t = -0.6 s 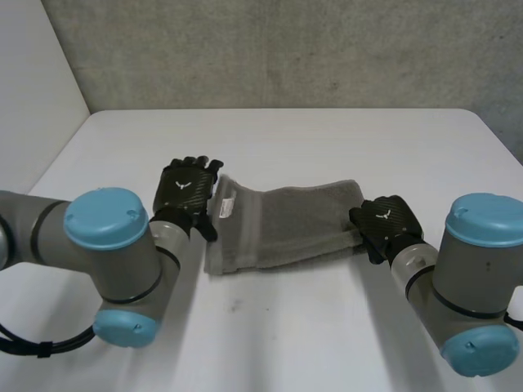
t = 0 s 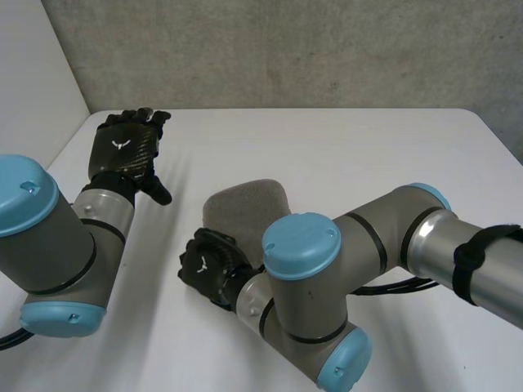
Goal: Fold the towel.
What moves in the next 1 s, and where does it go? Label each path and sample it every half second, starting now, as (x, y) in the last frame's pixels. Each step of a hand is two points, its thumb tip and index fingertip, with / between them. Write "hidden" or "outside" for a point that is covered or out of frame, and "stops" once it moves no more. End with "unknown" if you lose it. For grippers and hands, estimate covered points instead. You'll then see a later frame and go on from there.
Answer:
left robot hand: (168, 202)/(169, 115) (231, 239)/(239, 159) (197, 167)/(201, 69)
right robot hand: (200, 278)/(181, 271) (295, 239)/(277, 170) (351, 149)/(346, 64)

